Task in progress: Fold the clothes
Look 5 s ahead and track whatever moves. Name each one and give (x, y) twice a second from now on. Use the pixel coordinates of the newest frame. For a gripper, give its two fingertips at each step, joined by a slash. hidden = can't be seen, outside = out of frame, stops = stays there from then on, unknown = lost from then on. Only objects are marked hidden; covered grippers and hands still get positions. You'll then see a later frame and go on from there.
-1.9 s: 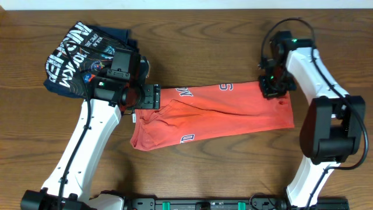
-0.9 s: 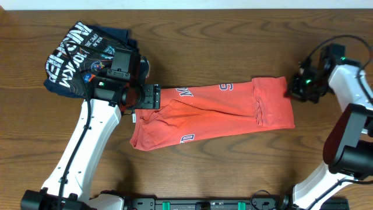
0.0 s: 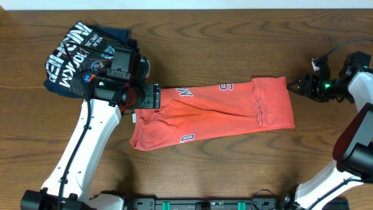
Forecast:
red T-shirt with lettering: (213, 114) (213, 114) (227, 110) (229, 110) (216, 113) (212, 114) stops
robot's left gripper: (135, 96)/(159, 97) (135, 96)/(159, 97) (135, 96)/(159, 97) (135, 95)/(159, 96) (135, 95)/(159, 96) (135, 95)/(159, 96) (135, 95)/(159, 96) (135, 95)/(159, 96) (135, 96)/(159, 97) (169, 92)/(190, 96) (227, 124)/(236, 129)
robot's right gripper: (287, 87)/(298, 91) (276, 99)/(281, 101) (285, 100)/(285, 100) (286, 92)/(286, 92) (251, 98)/(251, 98) (238, 101)/(238, 101) (236, 95)/(243, 93) (249, 99)/(249, 99) (215, 90)/(215, 90) (257, 93)/(259, 94) (261, 114)/(261, 114)

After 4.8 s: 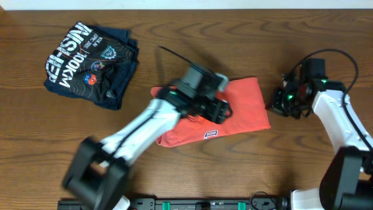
robot's left gripper: (219, 107)/(234, 115) (220, 130)/(224, 131) (181, 109)/(199, 109) (155, 118)/(176, 114) (162, 122)/(181, 117) (175, 118)/(185, 115) (177, 120)/(189, 115) (156, 118)/(171, 109) (173, 119)/(187, 115) (179, 120)/(185, 117) (175, 127)/(176, 127)
robot's right gripper: (265, 108)/(266, 108) (263, 121)/(263, 121) (274, 120)/(274, 120) (257, 104)/(258, 104) (251, 115)/(251, 115) (251, 115)/(251, 115) (251, 115)/(251, 115) (251, 115)/(251, 115) (251, 115)/(251, 115) (251, 115)/(251, 115) (254, 113)/(254, 113)

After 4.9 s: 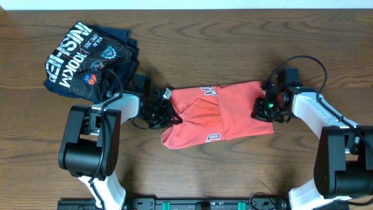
red T-shirt with lettering: (218, 114) (186, 122) (196, 122) (205, 122) (213, 122) (212, 122) (210, 121) (210, 121) (214, 120) (219, 119) (222, 119)
robot's left gripper: (180, 123)/(181, 123) (148, 123)/(148, 122) (183, 112)/(184, 112) (222, 120)/(225, 121) (225, 125)/(240, 129) (233, 112)/(248, 118) (171, 85)/(193, 90) (146, 81)/(170, 83) stops
robot's right gripper: (252, 115)/(252, 115) (268, 102)/(268, 102) (268, 102)/(268, 102) (268, 102)/(268, 102) (259, 105)/(260, 106) (256, 105)/(259, 105) (218, 122)/(224, 118) (202, 123)/(214, 120) (202, 123)/(207, 123) (227, 104)/(227, 104) (254, 93)/(265, 96)

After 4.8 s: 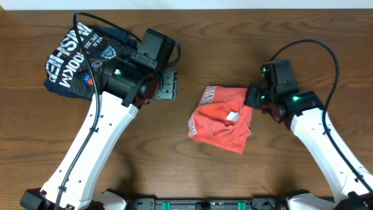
red T-shirt with lettering: (221, 118) (222, 119) (222, 119) (227, 121) (233, 124) (235, 124) stops
robot's left gripper: (146, 81)/(170, 84) (145, 82)/(169, 85) (145, 82)/(169, 85) (145, 82)/(169, 85) (145, 83)/(170, 86) (153, 88)/(176, 91) (164, 89)/(186, 92) stops
robot's right gripper: (250, 94)/(251, 95) (252, 96)/(261, 97) (216, 119)/(226, 115) (227, 128)/(227, 128) (260, 136)/(262, 135) (247, 117)/(256, 116) (254, 102)/(260, 104) (254, 90)/(266, 93) (250, 105)/(260, 110) (249, 103)/(255, 108) (258, 94)/(258, 94)

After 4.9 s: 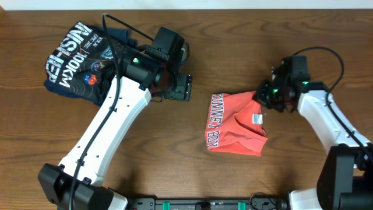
red T-shirt with lettering: (235, 124) (243, 118) (244, 118) (249, 119) (255, 120) (255, 120) (255, 120) (255, 120) (252, 123) (247, 125) (240, 126)
robot's left gripper: (166, 88)/(188, 91) (166, 88)/(188, 91) (166, 87)/(188, 90) (167, 88)/(189, 91) (207, 112)/(228, 120) (219, 127)/(239, 138) (229, 143)/(241, 148) (229, 138)/(241, 142) (232, 146)/(234, 146) (209, 136)/(210, 136) (206, 134)/(220, 135)
robot's right gripper: (254, 97)/(254, 97) (260, 96)/(269, 99) (248, 126)/(253, 127) (264, 136)/(264, 136) (279, 144)/(279, 144) (272, 129)/(281, 133) (271, 139)/(271, 139) (270, 149)/(270, 149) (271, 122)/(277, 126) (259, 122)/(266, 124) (240, 125)/(246, 126)

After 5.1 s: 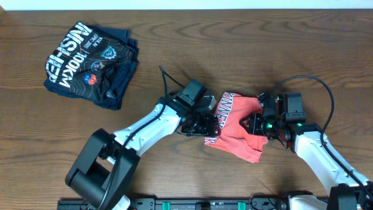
red T-shirt with lettering: (238, 126) (242, 128) (255, 128) (258, 128) (257, 128) (256, 128) (255, 128) (256, 128) (258, 129) (256, 129) (237, 129)
robot's left gripper: (207, 132)/(221, 134) (202, 140)/(218, 144) (213, 139)/(229, 145) (218, 131)/(230, 137) (222, 135)/(231, 139) (216, 133)/(217, 133) (212, 130)/(222, 134) (215, 129)/(225, 133) (227, 131)/(237, 137) (231, 135)/(231, 136) (199, 132)/(199, 133)
robot's right gripper: (240, 121)/(245, 122) (247, 124)/(247, 124) (264, 111)/(265, 111) (267, 129)/(272, 131) (257, 150)/(257, 150) (263, 144)/(269, 146) (256, 145)/(256, 145) (269, 144)/(269, 144) (268, 141)/(279, 144) (274, 127)/(284, 131) (272, 121)/(286, 126)

